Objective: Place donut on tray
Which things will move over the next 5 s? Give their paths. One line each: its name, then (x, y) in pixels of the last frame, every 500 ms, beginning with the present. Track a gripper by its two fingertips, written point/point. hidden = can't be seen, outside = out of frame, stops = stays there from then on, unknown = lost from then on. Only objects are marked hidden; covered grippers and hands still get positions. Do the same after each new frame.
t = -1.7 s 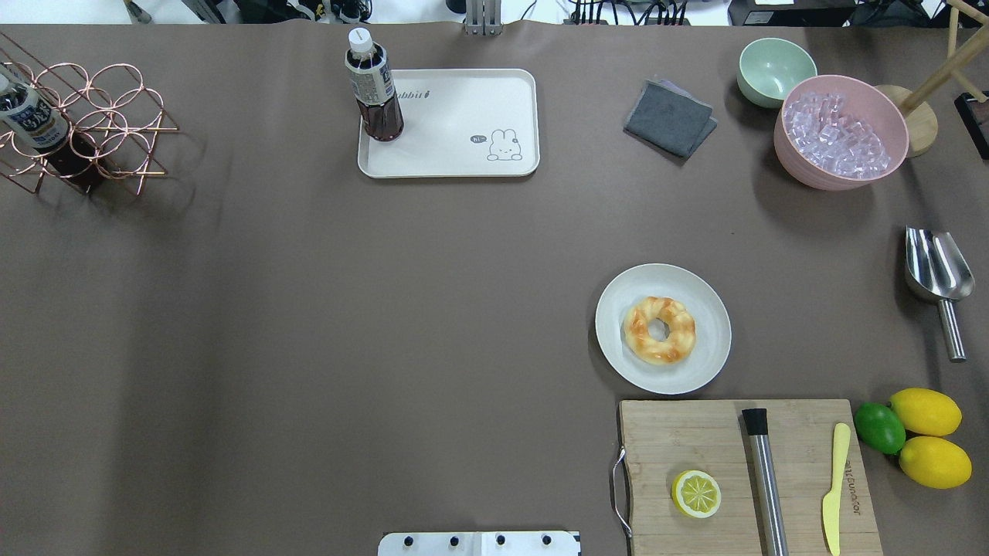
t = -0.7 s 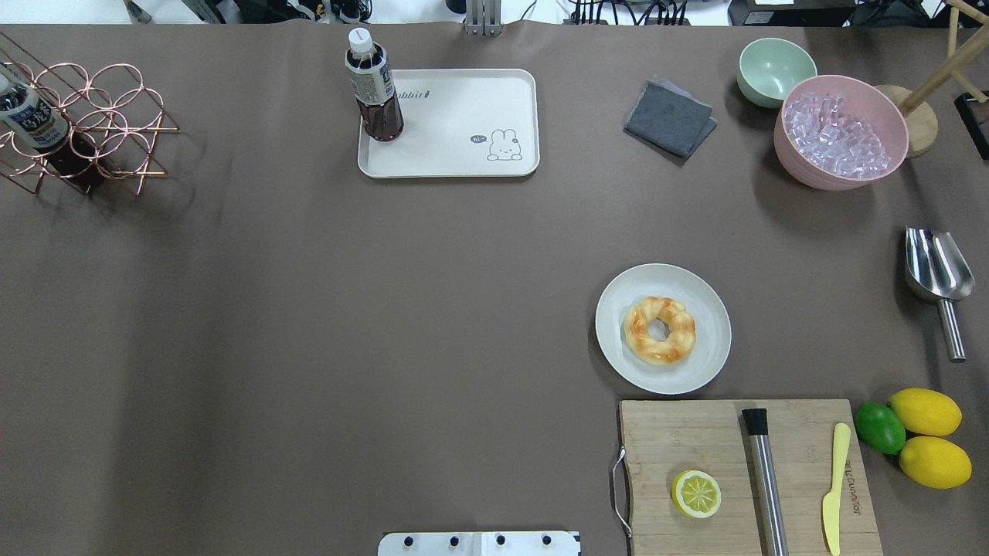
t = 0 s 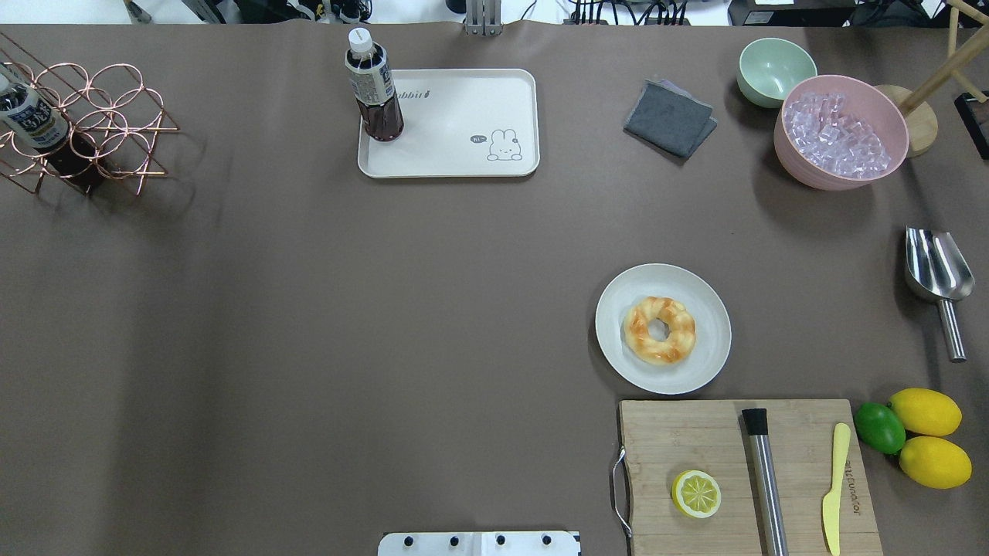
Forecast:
white round plate: (663, 329) (663, 329) (663, 329) (663, 329) (663, 329) (663, 329) (663, 329) (663, 329) (663, 329) (657, 321) (617, 276)
golden donut: (660, 330) (660, 330) (660, 330) (660, 330) (660, 330) (660, 330) (660, 330) (660, 330) (660, 330) (653, 324) (612, 282)
black robot gripper: outside outside outside outside outside (868, 227)/(859, 244) (775, 251)/(772, 267) (697, 276)/(699, 292) (693, 293)/(696, 308) (698, 296)/(701, 306) (669, 259)/(672, 266)

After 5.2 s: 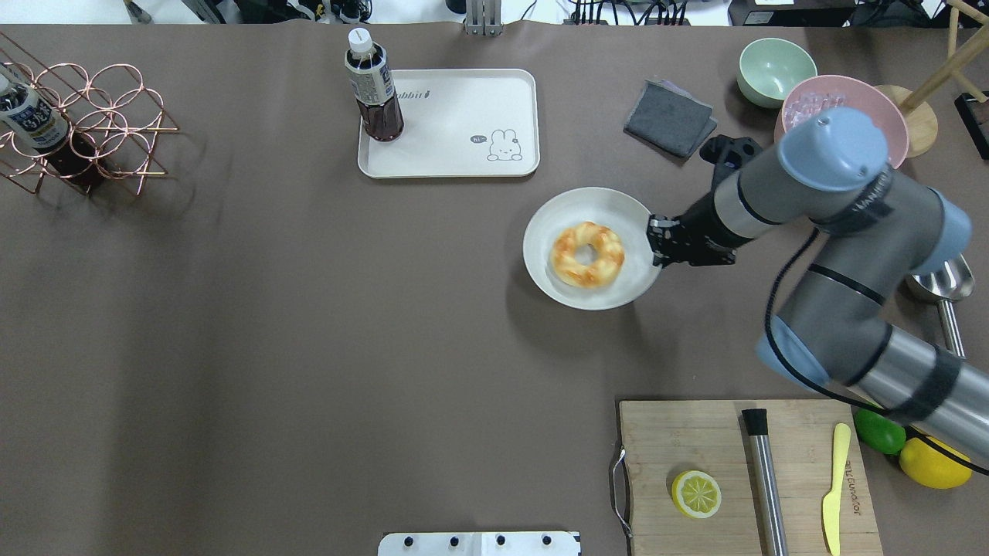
white round plate: (592, 249) (514, 164) (479, 127) (474, 107) (476, 99) (470, 105) (463, 112) stops
golden donut: (587, 255) (508, 168) (475, 133) (470, 113) (471, 103) (464, 110) (457, 116) stops
black robot gripper: (649, 232)/(652, 239) (552, 148)/(556, 156) (508, 110)/(511, 118) (494, 91)/(498, 98) (493, 83)/(498, 92) (499, 86)/(505, 102) (506, 90)/(513, 112) (558, 90)/(564, 118) (719, 110)/(718, 138) (890, 162)/(884, 191) outside

